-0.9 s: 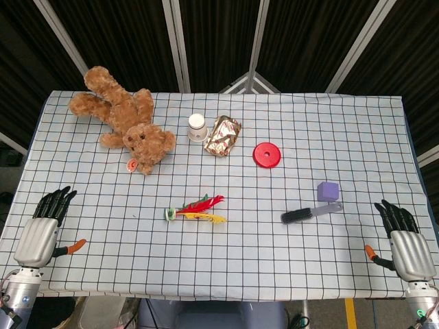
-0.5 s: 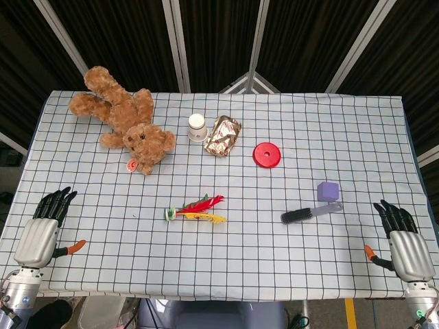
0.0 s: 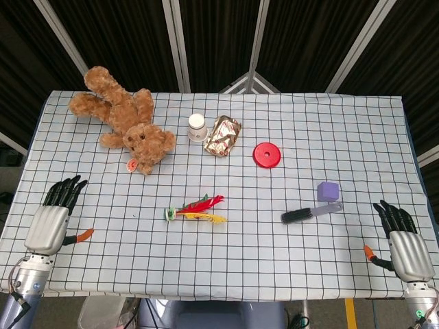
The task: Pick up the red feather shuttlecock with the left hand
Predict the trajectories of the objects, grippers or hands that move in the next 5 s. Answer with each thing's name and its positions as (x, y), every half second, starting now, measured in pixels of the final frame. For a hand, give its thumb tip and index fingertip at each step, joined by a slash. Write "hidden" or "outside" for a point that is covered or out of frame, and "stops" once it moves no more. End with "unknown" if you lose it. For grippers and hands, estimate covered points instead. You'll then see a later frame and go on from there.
red feather shuttlecock: (194, 210) (194, 210) (194, 210) (194, 210) (194, 210) (195, 210) (197, 209) (195, 209) (190, 212) (190, 210) (187, 195)
left robot hand: (93, 230)/(87, 181) (145, 221)/(149, 193) (189, 223)/(196, 204) (208, 224)/(213, 207) (217, 221)/(221, 208) (220, 218)/(222, 209) (215, 212)/(217, 205) (195, 204)/(196, 198) (183, 202)/(185, 196) (180, 203)/(183, 197) (177, 217)/(175, 169)

